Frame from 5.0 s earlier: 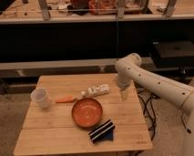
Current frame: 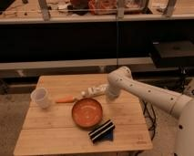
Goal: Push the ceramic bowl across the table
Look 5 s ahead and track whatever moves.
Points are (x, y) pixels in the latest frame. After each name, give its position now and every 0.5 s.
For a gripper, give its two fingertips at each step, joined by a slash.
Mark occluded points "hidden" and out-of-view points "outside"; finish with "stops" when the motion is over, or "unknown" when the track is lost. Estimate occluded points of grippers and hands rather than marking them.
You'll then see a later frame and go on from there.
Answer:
orange ceramic bowl: (87, 113) (87, 113) (86, 113) (85, 114) (85, 114) (84, 114) (84, 114) (83, 114) (82, 115) stops
robot's right gripper: (107, 101)/(106, 99) (105, 102)/(104, 100) (103, 103)/(102, 101) (102, 103)/(102, 102) (102, 104)/(101, 102) (101, 104)/(100, 103) (100, 105)/(99, 103) (99, 106)/(98, 104) (98, 106)/(98, 104) (97, 107)/(96, 105) (96, 107)/(96, 105)

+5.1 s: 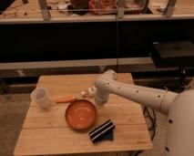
orange ceramic bowl: (81, 115) (80, 115) (79, 116) (77, 116) (76, 116) (75, 117) (74, 117) (73, 117) (72, 117) (71, 118) (69, 118)
robot's right gripper: (96, 107)/(96, 105) (96, 107)/(95, 106) (95, 108)/(95, 106) (95, 108)/(94, 106) (94, 108)/(94, 107) (94, 109)/(94, 107) (94, 109)/(93, 107) (94, 109)/(93, 107) (93, 110)/(93, 108) (93, 110)/(93, 108) (86, 113)/(85, 111)

